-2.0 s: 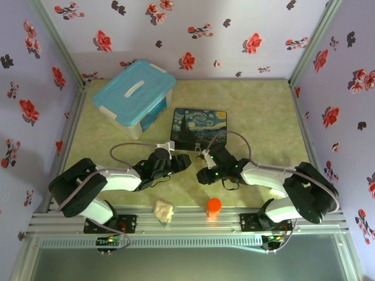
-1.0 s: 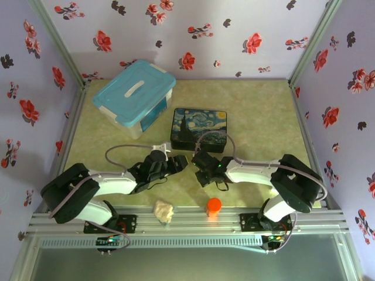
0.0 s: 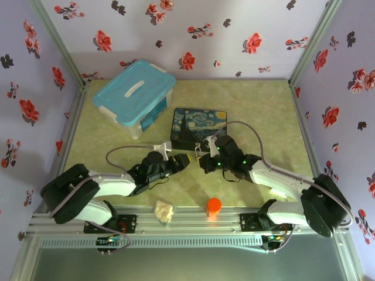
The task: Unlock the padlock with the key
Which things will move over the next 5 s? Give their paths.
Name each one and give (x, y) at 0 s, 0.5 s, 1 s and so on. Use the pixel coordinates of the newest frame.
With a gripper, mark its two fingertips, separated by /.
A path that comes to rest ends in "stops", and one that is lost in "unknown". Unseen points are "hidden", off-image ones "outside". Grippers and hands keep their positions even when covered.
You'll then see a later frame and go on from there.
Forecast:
robot's left gripper: (185, 161)/(191, 158) (180, 161)/(187, 158) (179, 161)/(186, 159) (173, 160)/(180, 157) (173, 162)/(181, 159) (173, 162)/(181, 160) (174, 163)/(181, 160) (174, 162)/(181, 159) (170, 159)/(177, 158) (178, 153)/(184, 157) (188, 154)/(190, 157)
robot's right gripper: (200, 161)/(200, 161) (204, 169)/(209, 167) (187, 171)/(191, 171) (197, 162)/(203, 160) (194, 171)/(200, 170) (199, 172)/(205, 171) (198, 178)/(203, 175) (198, 178)/(198, 178) (195, 169)/(195, 169) (184, 161)/(184, 161) (184, 162)/(184, 162)

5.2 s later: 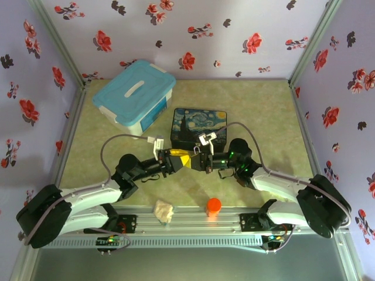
small metal key: hidden hidden (182, 163) (179, 157) (179, 156) (181, 152) (182, 151) (182, 151) (184, 149) (187, 146) (187, 149)
robot's left gripper: (189, 154)/(189, 157) (186, 155)/(186, 156) (186, 155)/(186, 156) (180, 151)/(180, 151) (180, 152)/(180, 152) (181, 147)/(181, 147) (182, 147)/(182, 147) (181, 146)/(182, 146) (180, 147)/(183, 142) (180, 144)/(182, 142) (187, 146)/(190, 146)
robot's right gripper: (184, 162)/(184, 162) (184, 163)/(184, 163) (185, 161)/(185, 160) (193, 162)/(200, 154) (190, 161)/(195, 153) (182, 157)/(186, 151) (180, 154)/(182, 151) (181, 152)/(181, 152) (181, 153)/(181, 153) (187, 151)/(187, 151) (182, 155)/(182, 155)

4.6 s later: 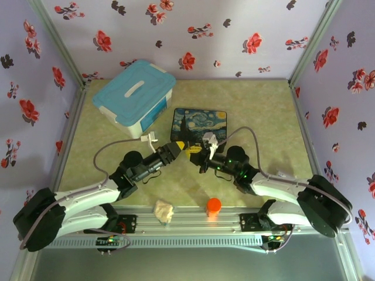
small metal key: (187, 145) (187, 150) (184, 151) (183, 152) (183, 153) (181, 150) (177, 143) stops
robot's left gripper: (181, 145)/(184, 143) (188, 145)/(190, 145) (184, 145)/(184, 145) (185, 146)/(185, 146) (185, 147)/(185, 147) (178, 139)/(178, 139) (176, 137)/(176, 137) stops
robot's right gripper: (187, 151)/(187, 151) (181, 155)/(181, 155) (181, 155)/(181, 155) (180, 157)/(180, 157) (181, 159)/(182, 155) (189, 153)/(193, 147) (181, 143)/(184, 142) (175, 142)/(176, 141) stops

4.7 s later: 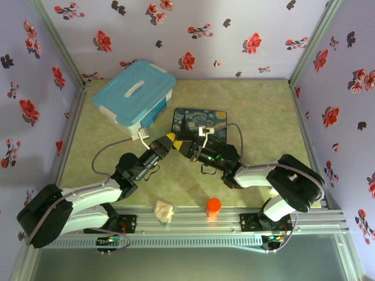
brass padlock: hidden hidden hidden hidden (198, 155) (198, 155) (198, 154) (199, 153) (200, 150) (201, 144) (202, 141)
small metal key: (175, 140) (176, 142) (177, 144) (189, 149) (208, 157) (211, 161) (212, 163) (211, 163) (209, 160) (209, 156) (210, 153)
robot's left gripper: (174, 134)/(174, 134) (173, 136)/(173, 136) (171, 138)/(173, 136) (169, 137)/(178, 134) (187, 153)/(199, 154) (192, 156)/(202, 157) (196, 156)/(202, 157) (201, 156)/(203, 156) (202, 153)/(204, 152) (204, 147)/(205, 146) (206, 143)/(207, 142)
robot's right gripper: (175, 143)/(176, 143) (174, 142)/(175, 142) (176, 144)/(176, 144) (191, 150)/(191, 150) (210, 158)/(210, 158) (214, 162)/(214, 162) (215, 166)/(215, 166) (212, 165)/(212, 165) (214, 161)/(214, 161) (211, 158)/(211, 158) (212, 154)/(212, 154)

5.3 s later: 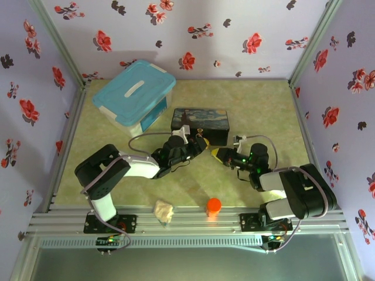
brass padlock: (203, 140) (203, 140) (204, 138) (207, 137) (207, 137) (208, 137) (208, 137) (208, 137) (209, 137) (209, 137) (211, 140)
small metal key: (212, 152) (212, 149) (212, 150) (213, 148) (215, 147) (216, 147) stops
robot's left gripper: (207, 143)/(208, 142) (208, 143)/(209, 142) (207, 141)/(208, 140) (212, 141)/(213, 140) (211, 139)/(212, 139) (211, 139)/(212, 138) (212, 139)/(212, 138) (212, 140)/(213, 139) (214, 140)/(214, 139) stops
robot's right gripper: (213, 152)/(213, 152) (213, 150)/(213, 150) (214, 153)/(214, 153) (217, 149)/(217, 149) (217, 149)/(217, 149) (217, 149)/(217, 149) (218, 149)/(218, 149) (218, 149)/(218, 149) (219, 148)/(219, 148) stops

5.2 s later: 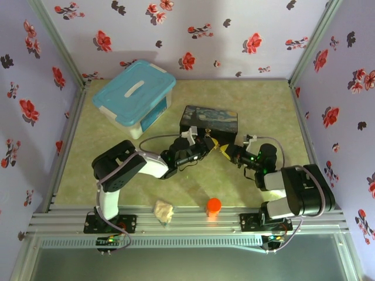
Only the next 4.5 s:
brass padlock: (212, 140) (216, 140) (212, 140) (209, 147) (206, 148) (204, 146) (204, 146) (204, 146) (204, 145) (203, 150)
small metal key: (219, 147) (223, 146) (219, 146) (215, 153) (211, 156) (210, 155) (210, 154) (210, 154) (210, 154) (209, 158)
robot's left gripper: (217, 143)/(217, 142) (222, 144)/(222, 143) (218, 142)/(218, 141) (212, 152)/(213, 151) (207, 152)/(208, 151) (209, 150)/(209, 149) (209, 150)/(210, 149) (208, 149)/(209, 148) (209, 149)/(209, 148) (207, 154)/(208, 153)
robot's right gripper: (221, 148)/(221, 148) (225, 147)/(225, 147) (221, 145)/(221, 145) (218, 154)/(221, 157) (214, 162)/(223, 159) (214, 160)/(221, 156) (211, 155)/(214, 153) (211, 154)/(211, 153) (210, 156)/(212, 154) (216, 153)/(224, 151)

